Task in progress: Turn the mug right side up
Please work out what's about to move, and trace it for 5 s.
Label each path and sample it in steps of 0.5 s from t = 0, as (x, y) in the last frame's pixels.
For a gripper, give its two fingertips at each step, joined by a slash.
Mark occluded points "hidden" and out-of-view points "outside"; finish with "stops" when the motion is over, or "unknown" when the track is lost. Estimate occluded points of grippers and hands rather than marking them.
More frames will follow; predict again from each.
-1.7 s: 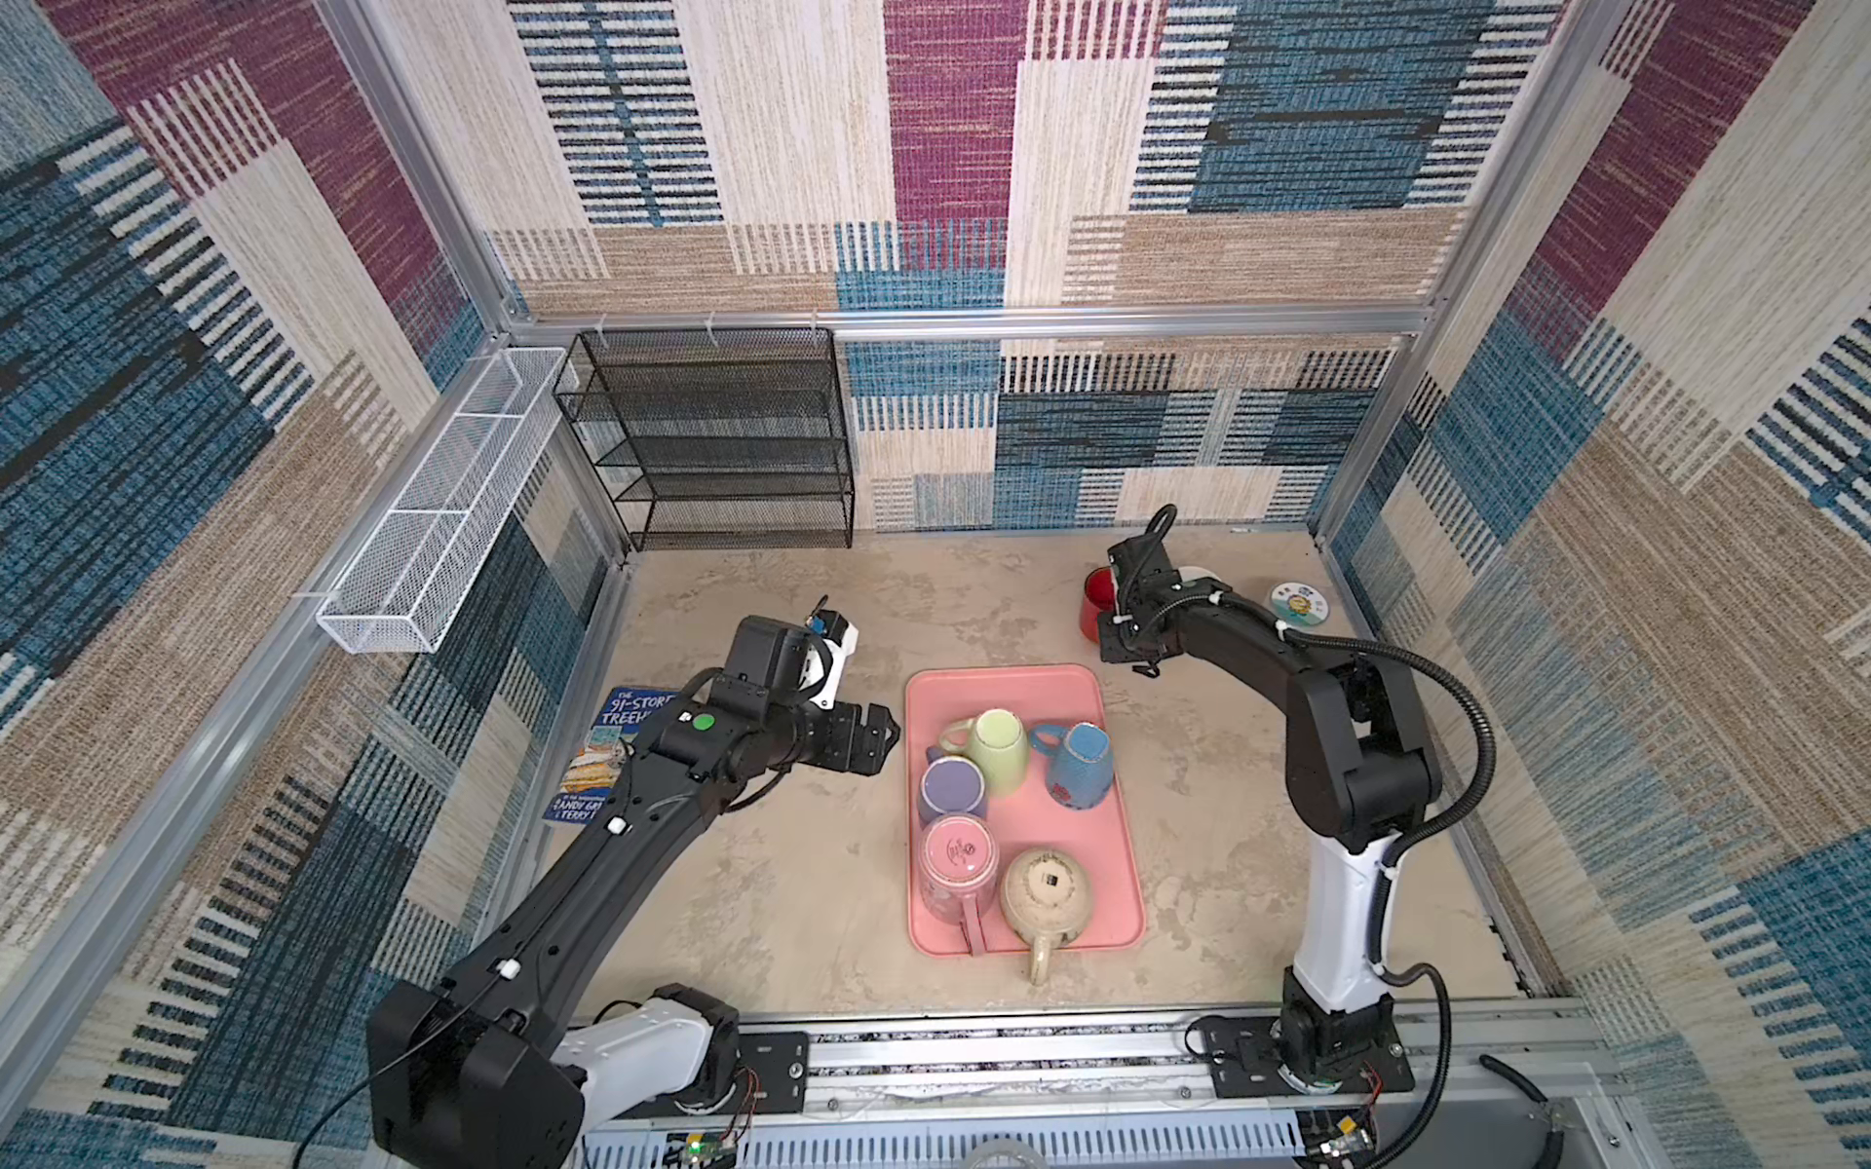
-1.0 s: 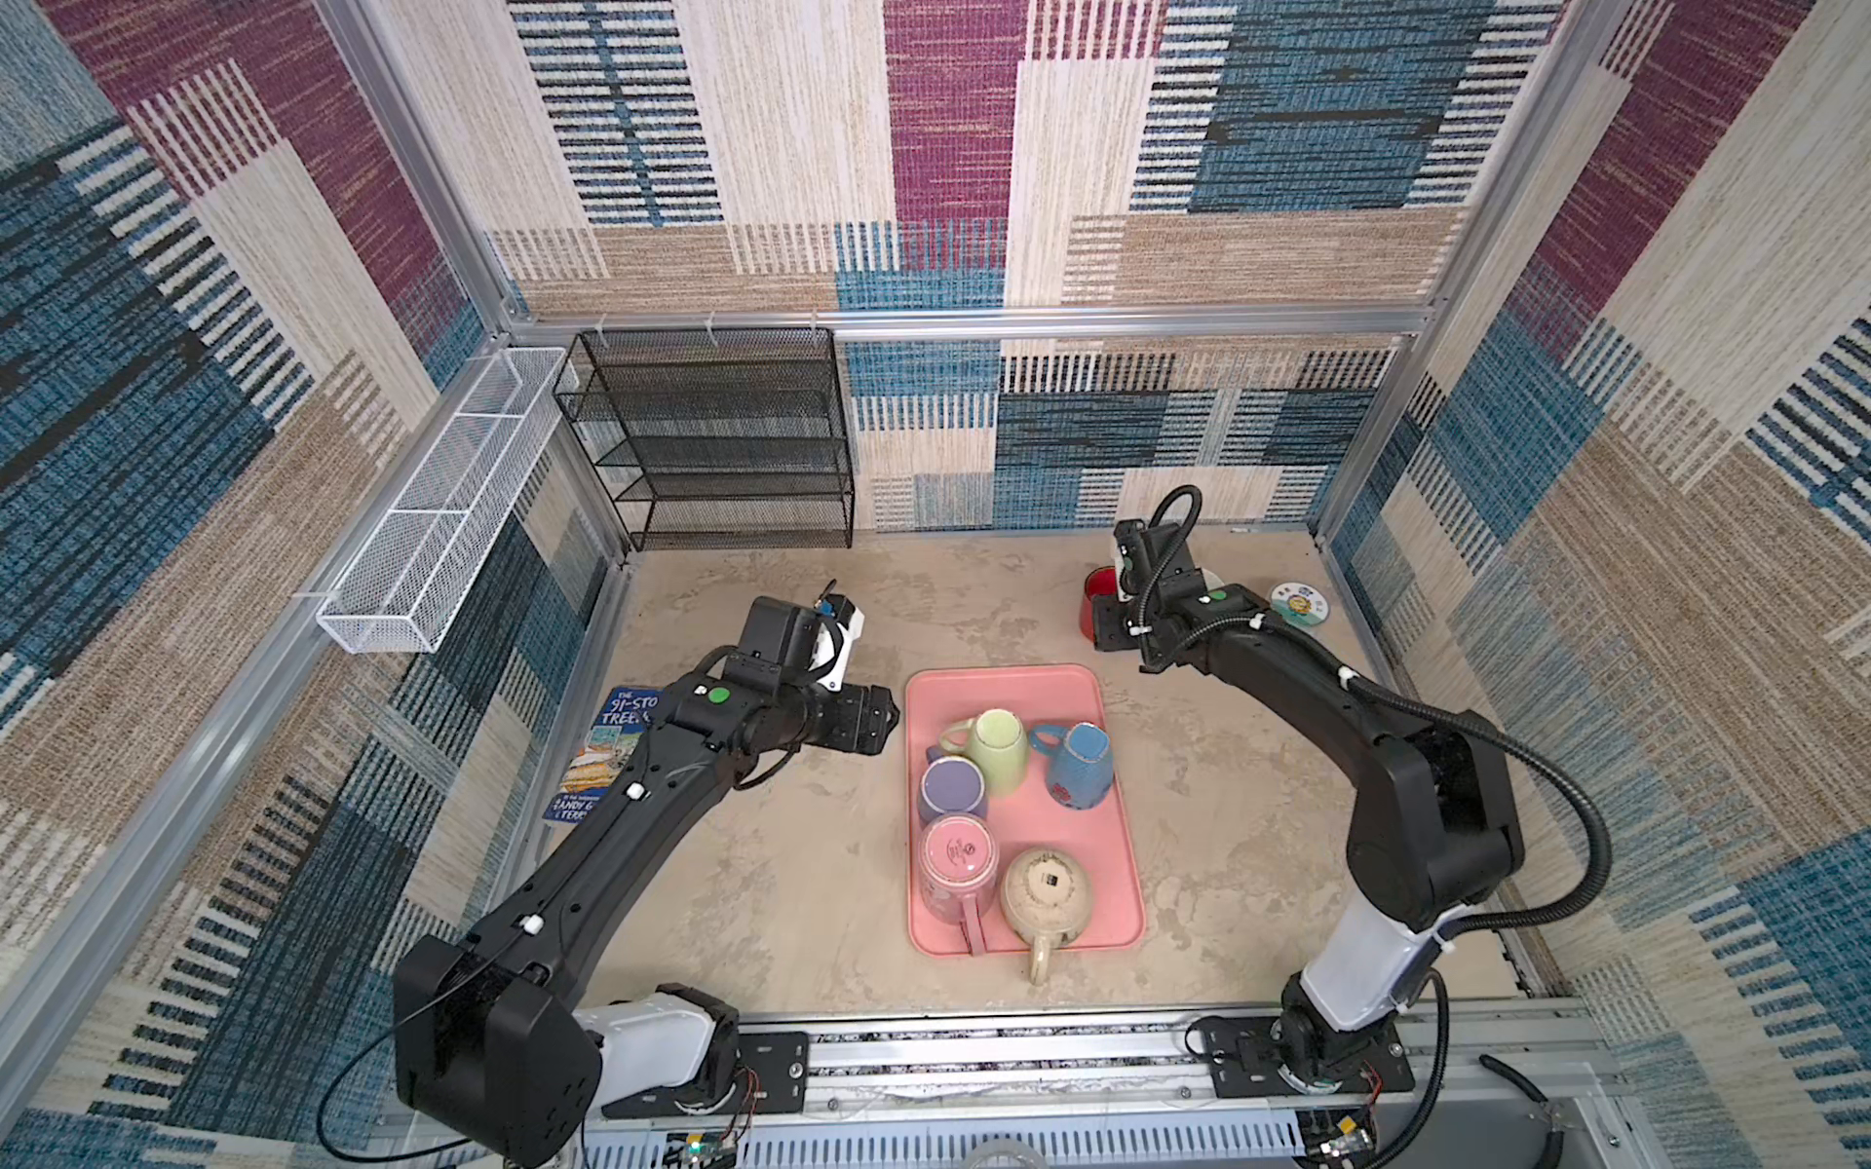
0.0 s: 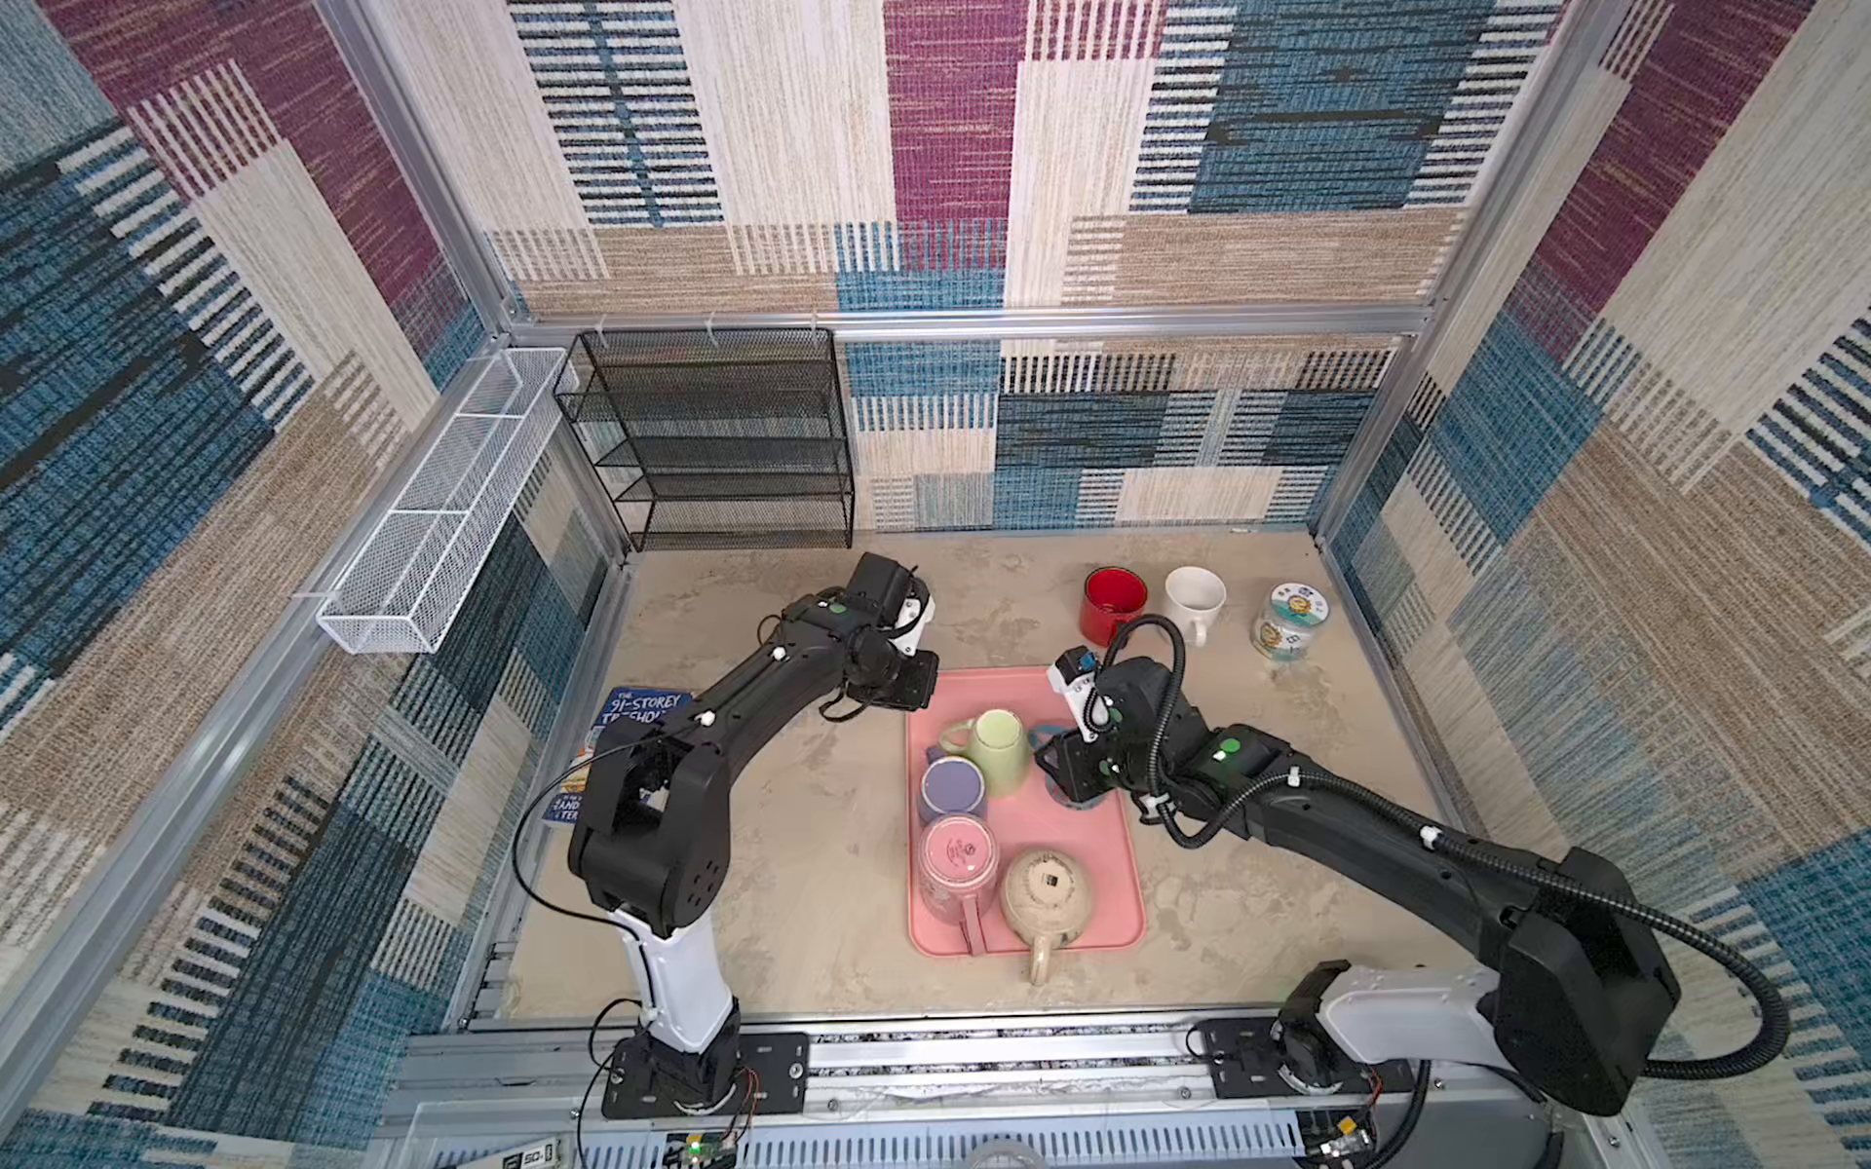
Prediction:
light green mug: (994, 748) (988, 741) (982, 735) (976, 728) (973, 698) stops
robot's left gripper: (924, 697)/(929, 697) (951, 704)/(952, 704) (955, 715)/(956, 715) (950, 720)/(951, 720) (954, 728)/(955, 728) (946, 709)/(947, 709) (944, 715)/(975, 724) (949, 706)/(980, 718) (949, 705)/(968, 713) stops
robot's right gripper: (1035, 758)/(1058, 749) (1014, 786)/(1030, 779) (998, 772)/(1013, 767) (993, 753)/(1008, 749) (994, 716)/(1008, 713) (1005, 702)/(1019, 699) (1025, 688)/(1057, 682) (1044, 696)/(1080, 689) stops

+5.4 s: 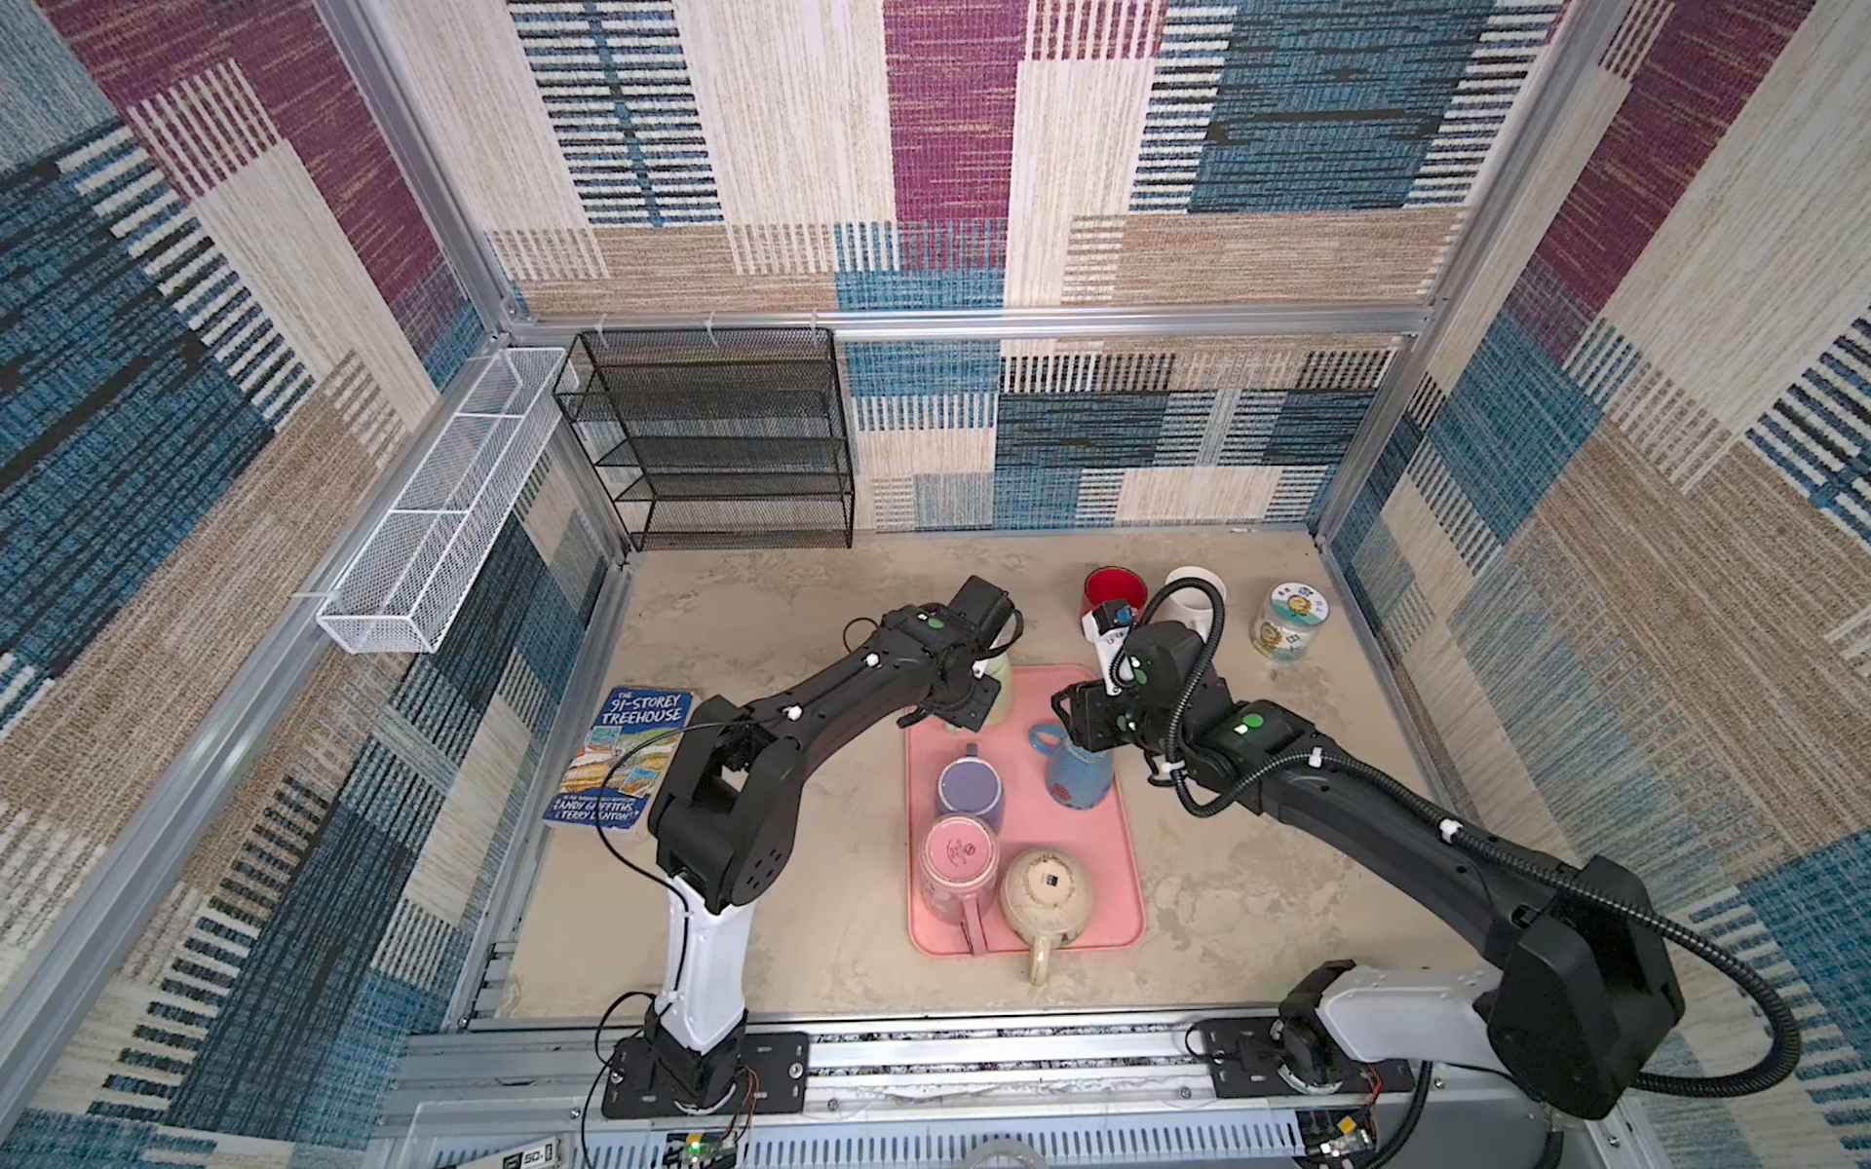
light green mug: (985, 690) (982, 663) (976, 640) (997, 620) (1000, 597) (1000, 590) (1003, 587) (1007, 584) stops
robot's left gripper: (956, 703)/(964, 707) (952, 688)/(961, 691) (953, 675)/(962, 676) (983, 657)/(989, 657) (990, 639)/(996, 638) (993, 634)/(998, 634) (996, 629)/(1001, 628) (1002, 628)/(1007, 627) (1002, 630)/(1007, 629) (991, 642)/(1002, 642) (952, 644)/(995, 647)
robot's right gripper: (1053, 701)/(1090, 693) (1045, 716)/(1079, 708) (1032, 729)/(1057, 722) (1033, 701)/(1039, 688) (1029, 665)/(1029, 659) (1023, 640)/(1020, 638) (1019, 631)/(1014, 630) (1014, 627)/(1011, 628) (1012, 629)/(1010, 629) (1017, 639)/(1016, 640) (1028, 634)/(1028, 634)

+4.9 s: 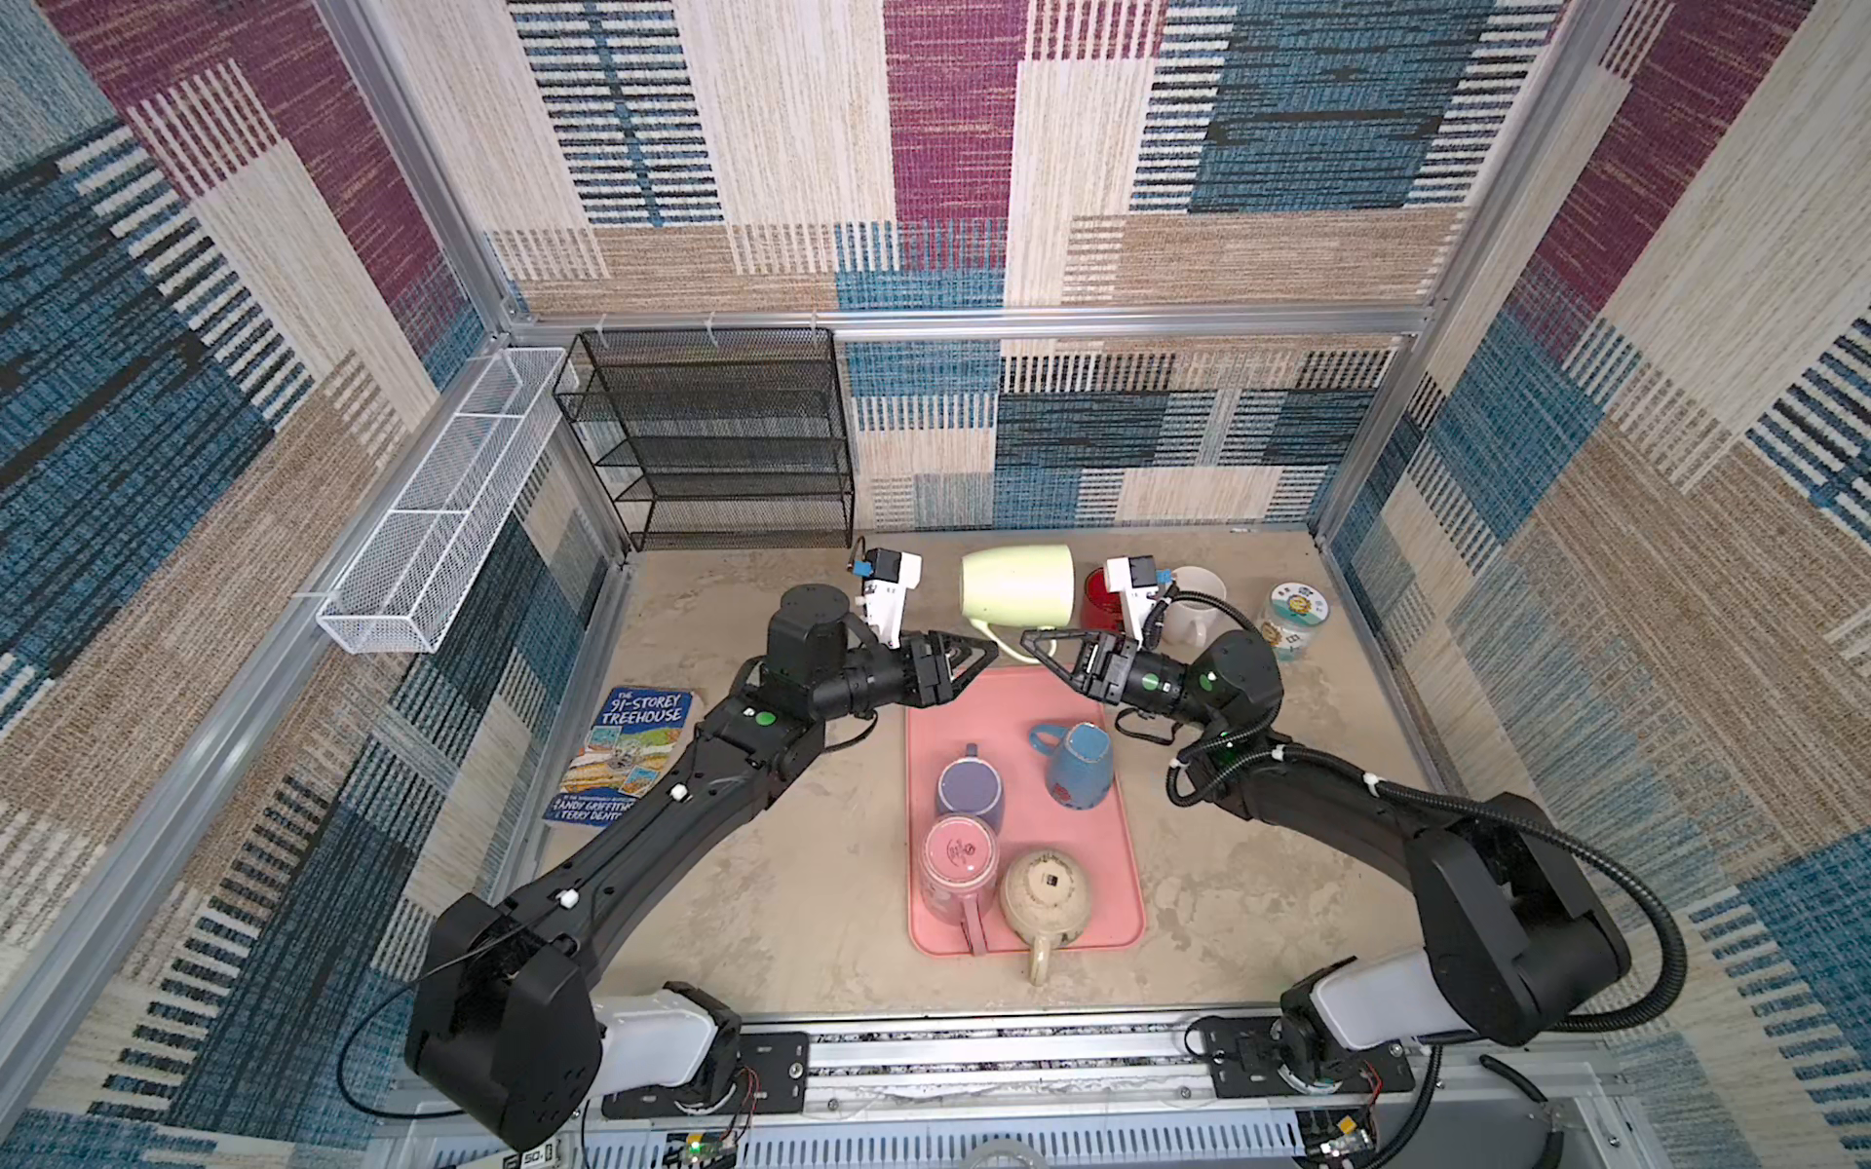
light green mug: (1017, 590) (1029, 581) (1038, 588) (1028, 583) (1028, 583) (1041, 590) (1055, 605) stops
robot's left gripper: (968, 648)/(994, 649) (895, 657)/(959, 666) (826, 709)/(903, 720) (824, 747)/(899, 759) (805, 751)/(881, 765) (803, 751)/(879, 764) (803, 754)/(877, 765) (804, 757)/(876, 765) (806, 760)/(877, 765) (807, 756)/(873, 761) (854, 738)/(910, 741)
robot's right gripper: (1025, 637)/(1024, 636) (1042, 622)/(1045, 622) (1051, 631)/(1058, 632) (1032, 619)/(1040, 618) (1030, 605)/(1040, 603) (1047, 618)/(1057, 615) (1064, 626)/(1073, 623) (1063, 635)/(1072, 632) (1052, 635)/(1083, 626) (1039, 606)/(1086, 594) (1050, 658)/(1097, 644)

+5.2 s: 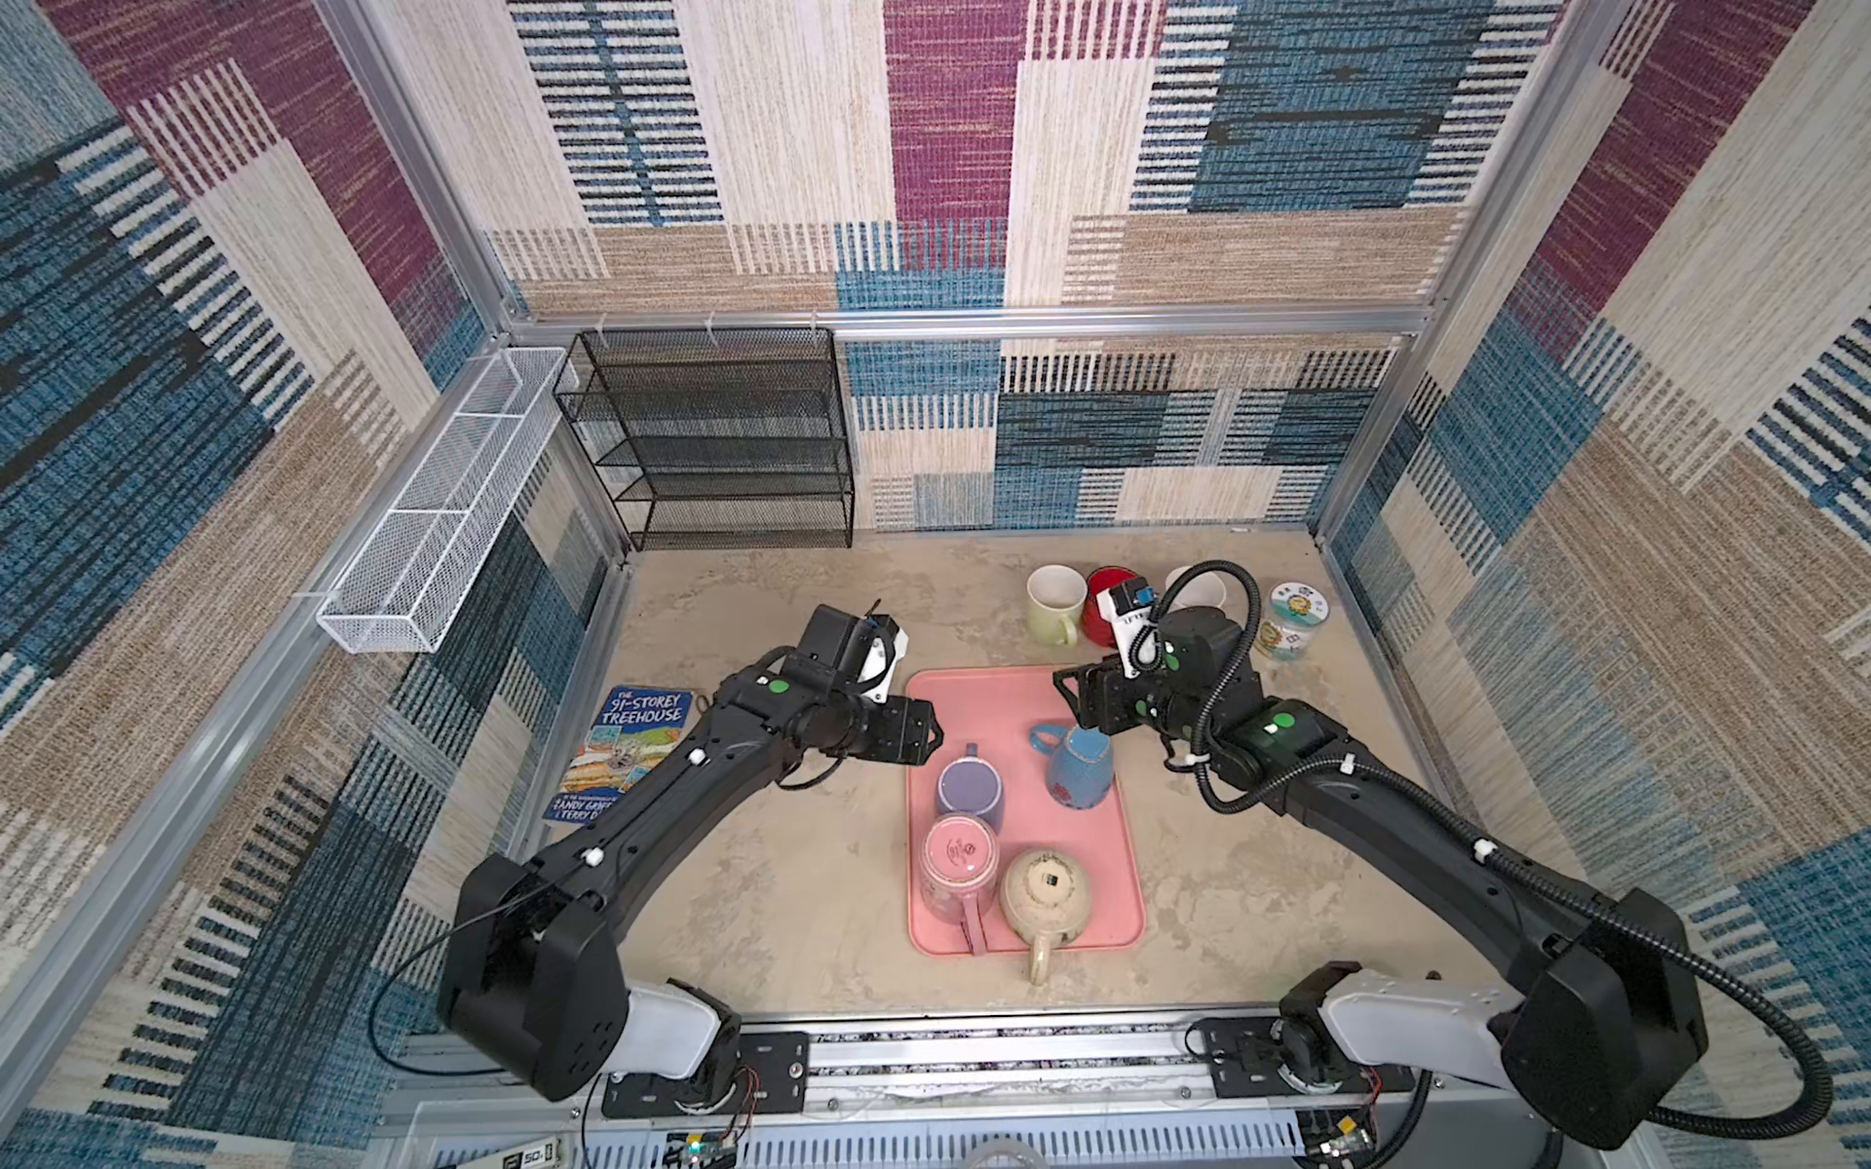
blue floral mug: (1076, 763) (1076, 763) (1076, 763) (1076, 763) (1070, 760) (1059, 746) (1049, 725) stops
robot's left gripper: (884, 734)/(939, 739) (942, 702)/(992, 705) (998, 696)/(1027, 699) (1038, 696)/(1047, 697) (1041, 722)/(1042, 722) (1031, 731)/(1032, 731) (1027, 742)/(1028, 742) (1036, 743)/(1037, 743) (1042, 728)/(1065, 737) (1030, 721)/(1063, 736) (1024, 717)/(1052, 730)
robot's right gripper: (1054, 679)/(1101, 665) (1071, 721)/(1115, 709) (1090, 766)/(1111, 762) (1091, 799)/(1105, 797) (1089, 793)/(1105, 792) (1075, 761)/(1091, 759) (1067, 739)/(1083, 737) (1066, 720)/(1083, 718) (1079, 724)/(1110, 721) (1100, 762)/(1138, 762) (1100, 764)/(1139, 764)

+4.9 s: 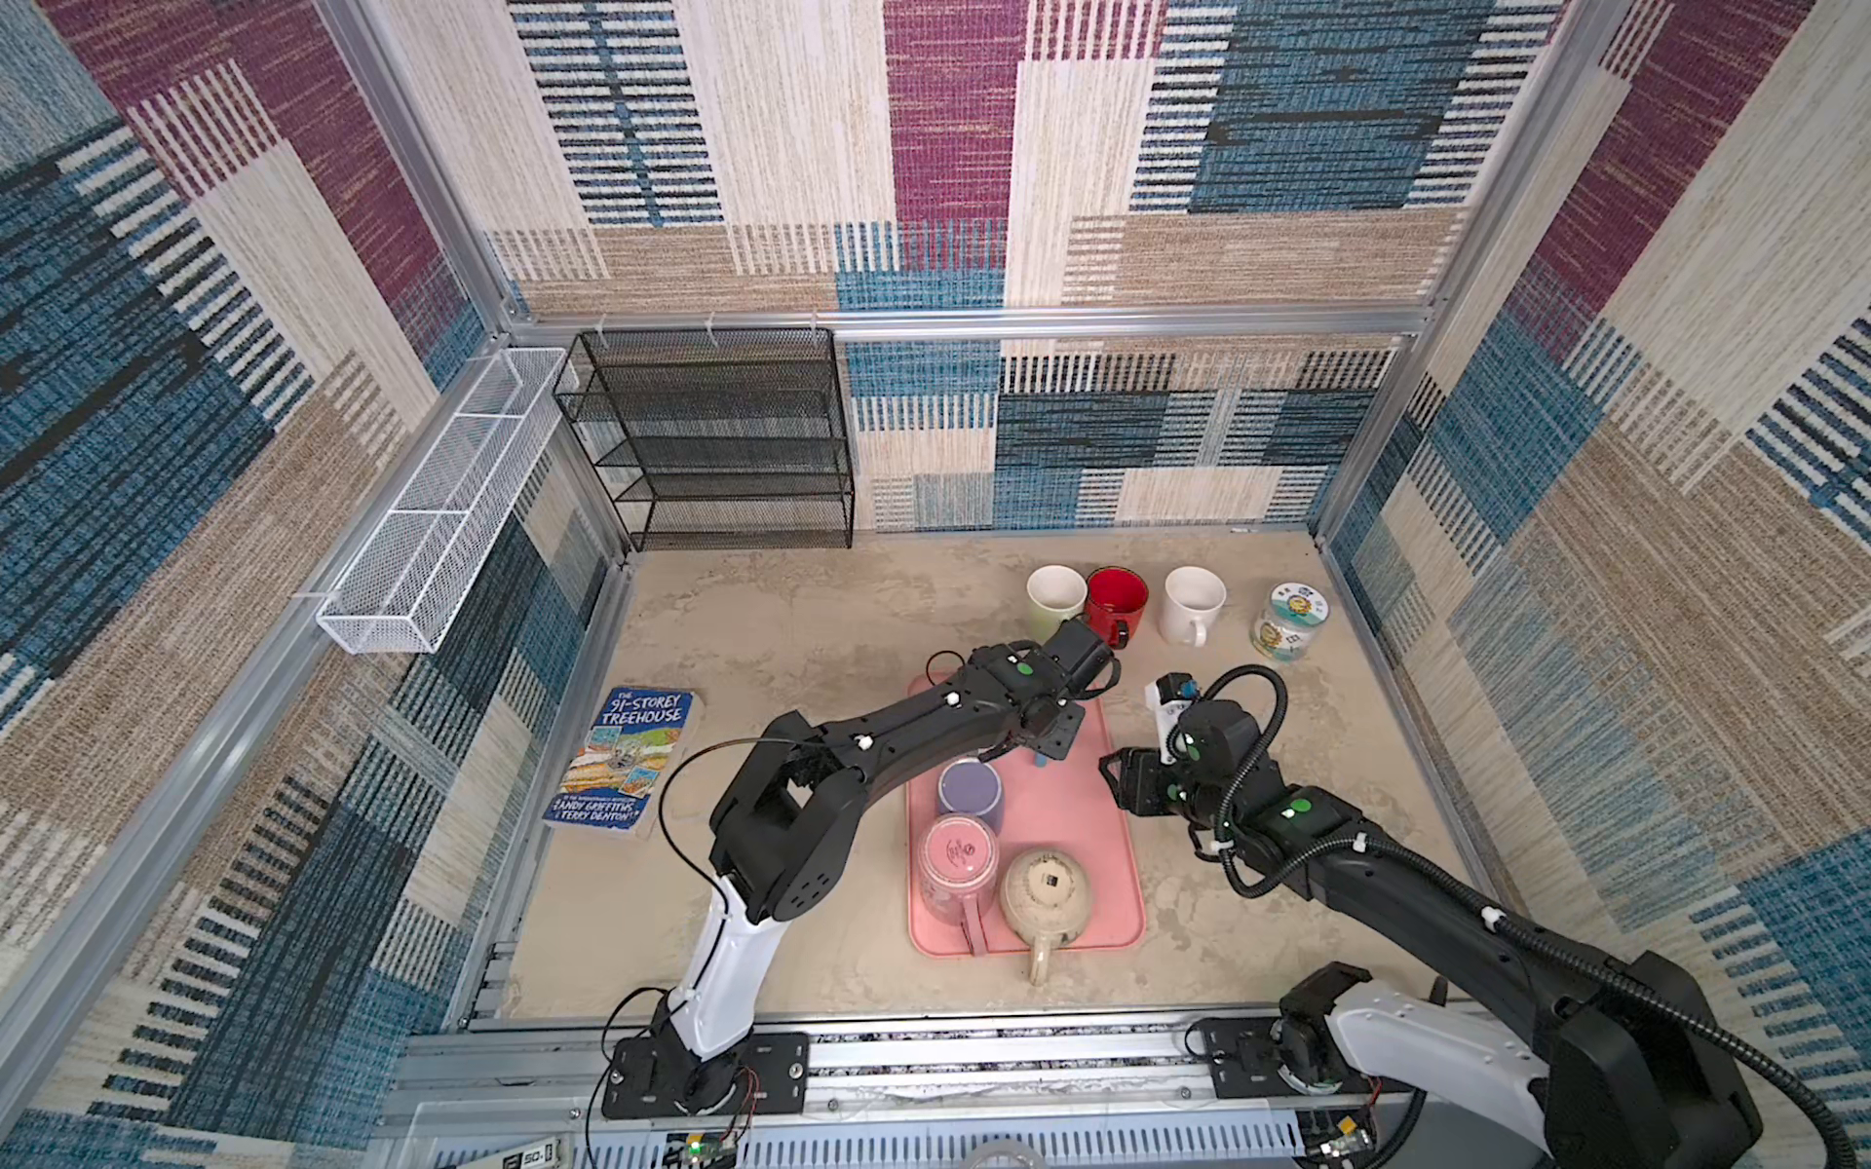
blue floral mug: (1047, 716) (1047, 716) (1047, 716) (1047, 716) (1027, 687) (1008, 658) (994, 634) (1003, 617) (1013, 606) stops
robot's left gripper: (1024, 717)/(1055, 731) (1027, 722)/(1050, 733) (1037, 725)/(1046, 730) (1033, 727)/(1043, 732) (1016, 714)/(1026, 717) (989, 692)/(998, 692) (985, 671)/(992, 670) (996, 654)/(1001, 653) (1008, 644)/(1013, 643) stops
robot's right gripper: (1100, 765)/(1139, 764) (1099, 765)/(1138, 765) (1099, 766)/(1138, 766) (1097, 764)/(1135, 764) (1087, 761)/(1124, 758) (1069, 767)/(1098, 760) (1059, 738)/(1068, 729) (1043, 687)/(1045, 682) (1029, 661)/(1030, 657) (1023, 645)/(1022, 643) (1018, 641)/(1016, 641)

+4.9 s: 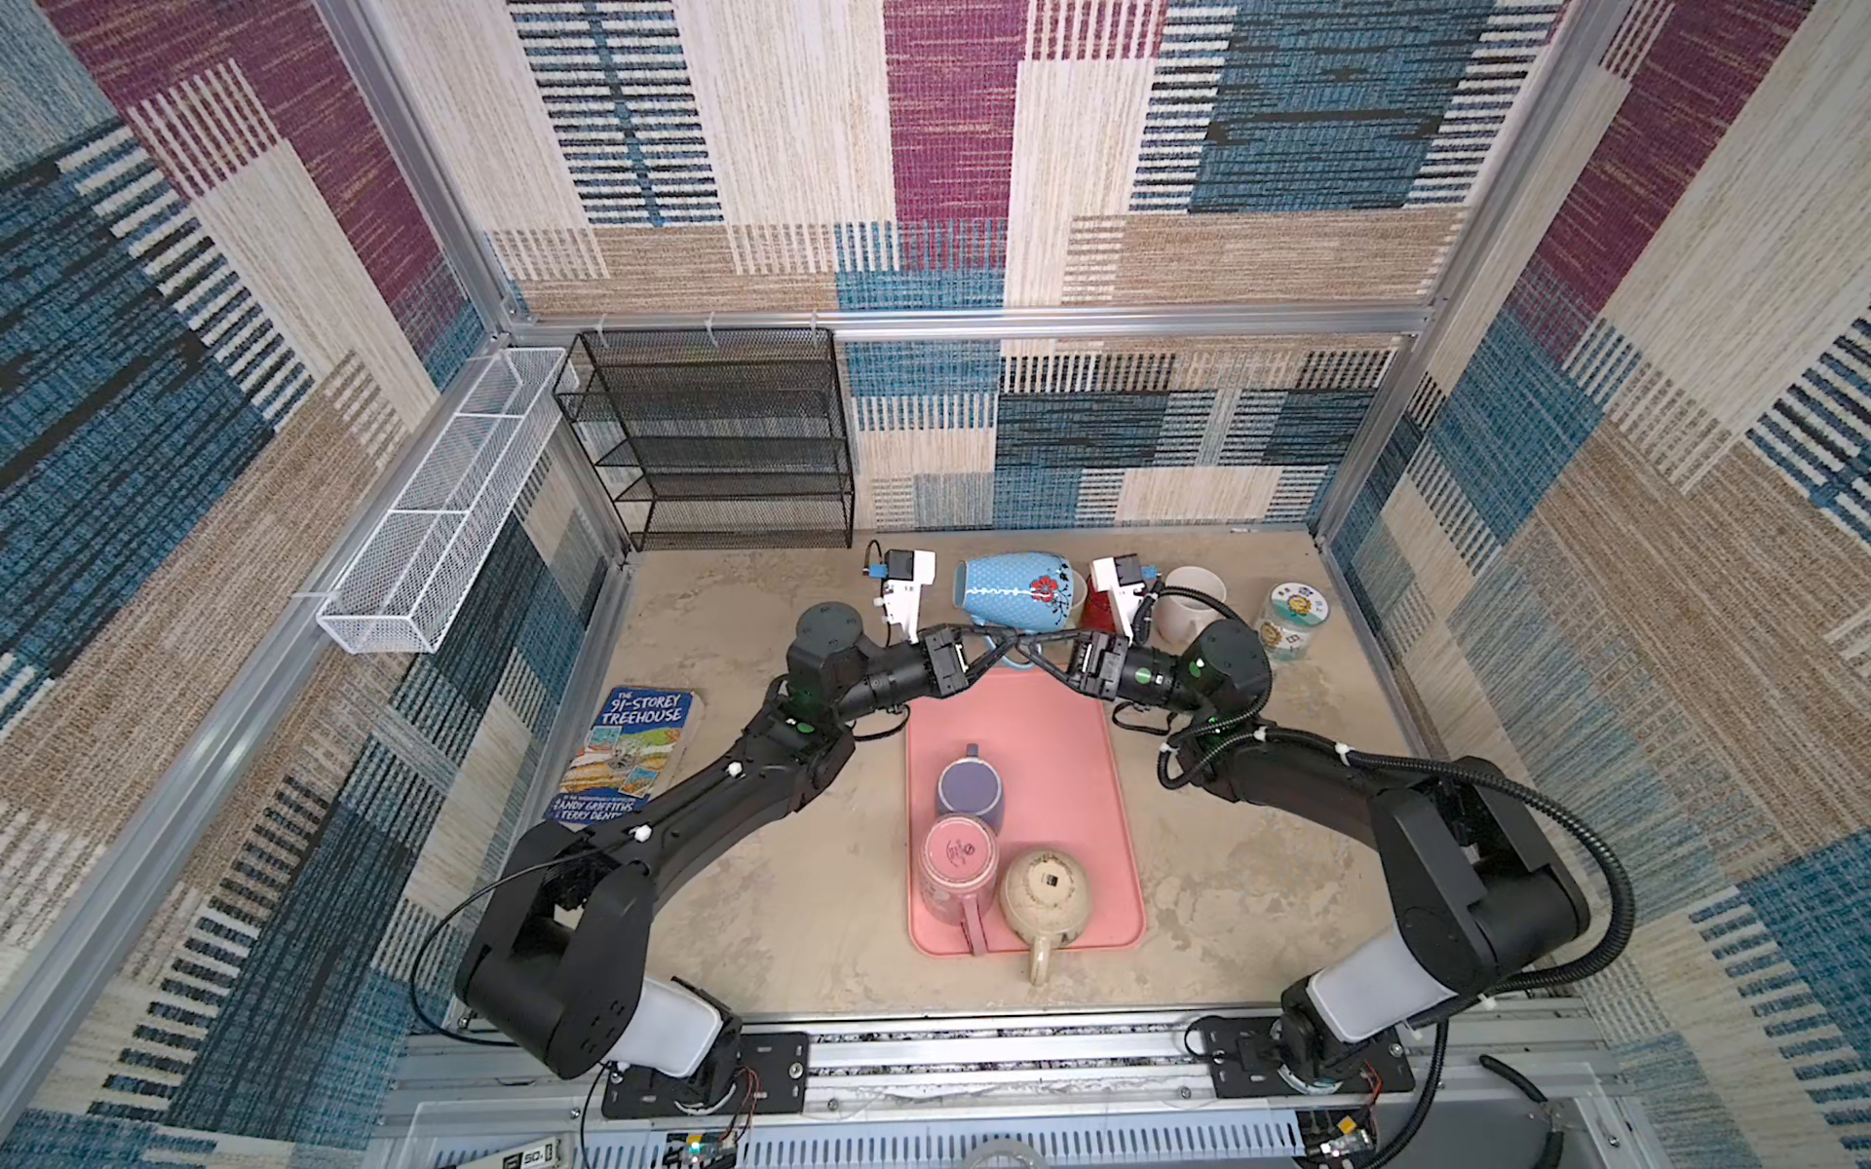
robot's left gripper: (1013, 638)/(1017, 637) (1018, 637)/(1022, 636) (1007, 651)/(1017, 649) (956, 647)/(986, 643) (871, 691)/(920, 693) (841, 739)/(895, 748) (838, 749)/(891, 762) (834, 753)/(887, 767) (827, 753)/(880, 763) (828, 754)/(880, 763) (840, 760)/(890, 770)

